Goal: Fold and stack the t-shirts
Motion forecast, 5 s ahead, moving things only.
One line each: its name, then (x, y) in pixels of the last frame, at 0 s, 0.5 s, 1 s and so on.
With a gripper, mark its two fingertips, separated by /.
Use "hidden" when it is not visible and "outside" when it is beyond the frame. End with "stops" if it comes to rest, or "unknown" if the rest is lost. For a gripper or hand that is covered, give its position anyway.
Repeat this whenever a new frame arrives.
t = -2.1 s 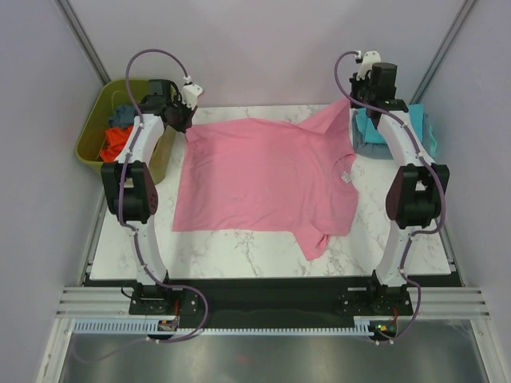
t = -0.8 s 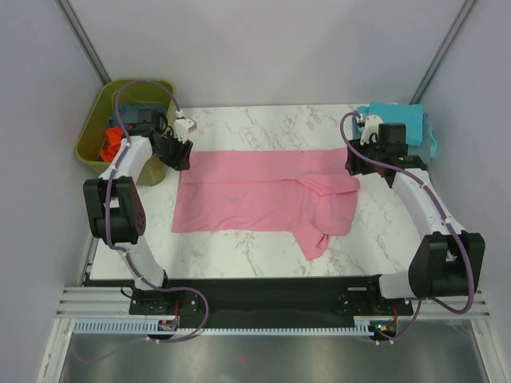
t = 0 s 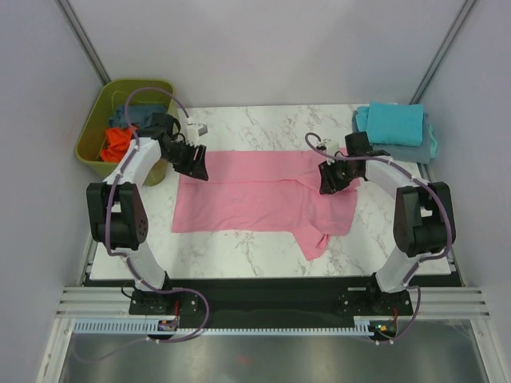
pink t-shirt: (269, 193) (269, 193) (269, 193) (269, 193) (270, 189) (271, 185) (272, 177) stops
robot's left gripper: (198, 175)/(208, 179) (204, 193)/(213, 195) (204, 194)/(214, 197) (205, 194)/(214, 197) (204, 169)/(213, 173) (203, 166)/(213, 169) (203, 148)/(214, 151) (197, 137)/(209, 141) (204, 182)/(214, 183) (204, 188)/(215, 189) (204, 187)/(214, 188)
robot's right gripper: (320, 192)/(325, 189) (319, 193)/(324, 190) (318, 185)/(318, 185) (310, 194)/(312, 192) (317, 168)/(325, 166) (322, 162)/(330, 161) (323, 148)/(332, 146) (345, 143)/(357, 142) (334, 204)/(342, 209) (339, 212)/(347, 216) (333, 213)/(340, 216)

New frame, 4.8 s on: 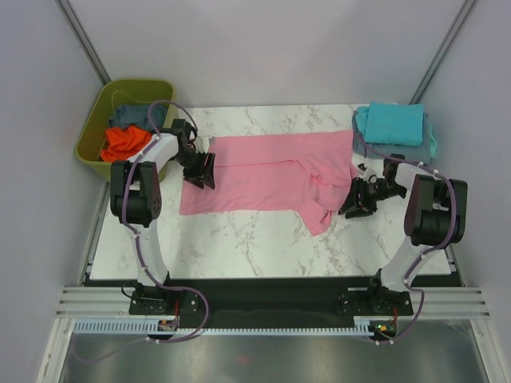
robot's left gripper: (204, 187)/(214, 188) (204, 186)/(214, 187) (204, 184)/(214, 185) (204, 180)/(214, 181) (203, 180)/(213, 181) (192, 175)/(203, 178) (191, 180)/(201, 185) (191, 186)/(201, 191) (191, 187)/(201, 191) (191, 188)/(202, 192) (182, 190)/(195, 194)
robot's right gripper: (338, 213)/(344, 216) (328, 215)/(334, 218) (331, 217)/(331, 217) (330, 231)/(330, 232) (328, 199)/(336, 203) (349, 181)/(357, 178) (361, 244)/(360, 233) (358, 241)/(356, 230) (350, 243)/(348, 233) (350, 240)/(348, 234) (351, 237)/(351, 237)

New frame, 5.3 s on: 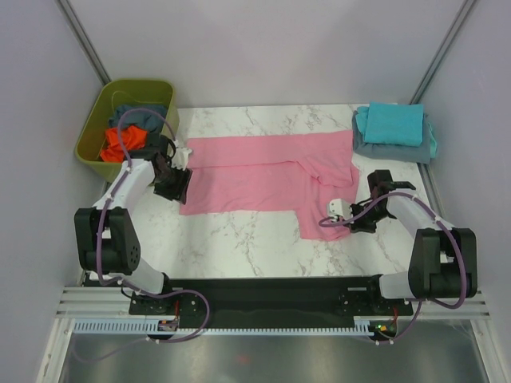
robot's left gripper: (173, 199)/(185, 202) (176, 211)/(186, 214) (177, 214)/(187, 216) (178, 212)/(188, 214) (178, 212)/(188, 214) (178, 212)/(188, 214) (178, 212)/(188, 214) (178, 211)/(188, 213) (177, 206)/(187, 208) (176, 204)/(186, 206) (175, 200)/(185, 203)
robot's right gripper: (351, 231)/(351, 231) (350, 221)/(350, 221) (348, 221)/(348, 221) stops

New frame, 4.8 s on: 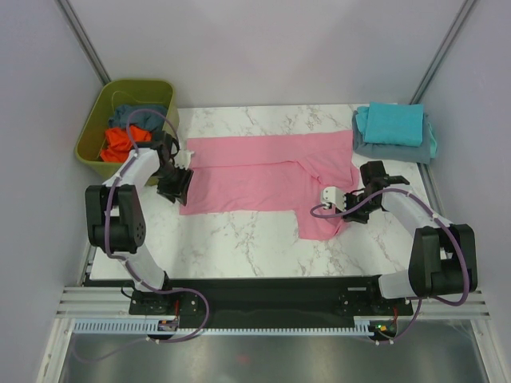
robot's left gripper: (175, 201)/(185, 204) (175, 199)/(185, 202) (182, 198)/(182, 198) (185, 198)/(185, 198) (186, 196)/(186, 196) (198, 190)/(198, 190) (178, 216)/(190, 215) (181, 215)/(191, 214) (182, 210)/(182, 210) (179, 204)/(179, 204) (177, 190)/(177, 190)
robot's right gripper: (344, 220)/(344, 220) (343, 220)/(343, 220) (341, 219)/(341, 219) (339, 218)/(339, 218) (339, 218)/(339, 218) (339, 218)/(339, 218) (337, 218)/(337, 218) (337, 216)/(337, 216) (337, 213)/(337, 213) (336, 211)/(336, 211) (336, 183)/(336, 183)

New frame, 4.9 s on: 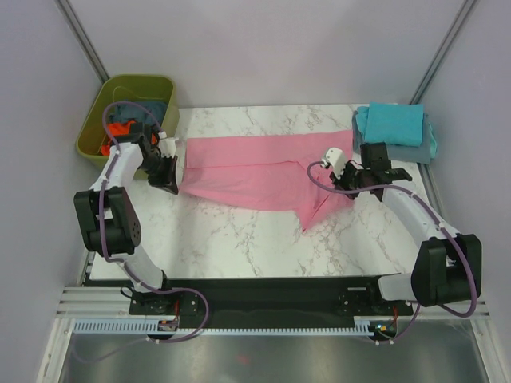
pink t-shirt: (275, 173) (271, 167) (271, 163) (272, 159) (270, 160) (270, 160) (270, 159) (269, 157) (263, 164) (259, 168) (256, 168)
robot's left gripper: (177, 192)/(177, 192) (179, 176)/(179, 176) (181, 164)/(181, 164) (182, 162)/(182, 162) (178, 155)/(189, 157) (192, 157)/(203, 160) (193, 170)/(204, 173) (196, 179)/(206, 182) (203, 214)/(213, 219) (206, 200)/(216, 208) (194, 181)/(204, 186)
robot's right gripper: (335, 189)/(335, 189) (340, 150)/(340, 150) (342, 131)/(342, 131) (341, 115)/(341, 115) (339, 122)/(347, 117) (330, 143)/(341, 139) (321, 157)/(331, 156) (318, 151)/(328, 151) (306, 145)/(316, 144) (300, 139)/(311, 137) (308, 156)/(319, 157)

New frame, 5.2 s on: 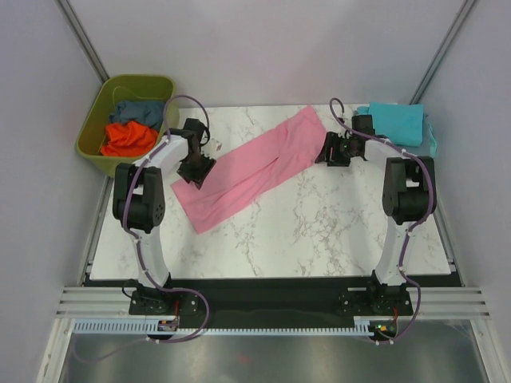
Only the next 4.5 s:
pink t-shirt: (255, 168) (254, 169) (252, 174) (258, 181) (262, 186) (264, 189) stops
robot's left gripper: (190, 182)/(200, 188) (192, 192)/(200, 197) (200, 205)/(208, 211) (221, 220)/(227, 228) (241, 230)/(245, 238) (253, 235)/(255, 244) (252, 199)/(262, 216) (223, 236)/(237, 236) (221, 252)/(234, 247) (221, 251)/(234, 246)
robot's right gripper: (316, 162)/(327, 165) (316, 147)/(326, 150) (313, 138)/(323, 140) (300, 131)/(310, 133) (291, 124)/(301, 126) (287, 121)/(297, 123) (323, 116)/(334, 120) (306, 215)/(315, 225) (297, 253)/(308, 263) (291, 256)/(301, 264)

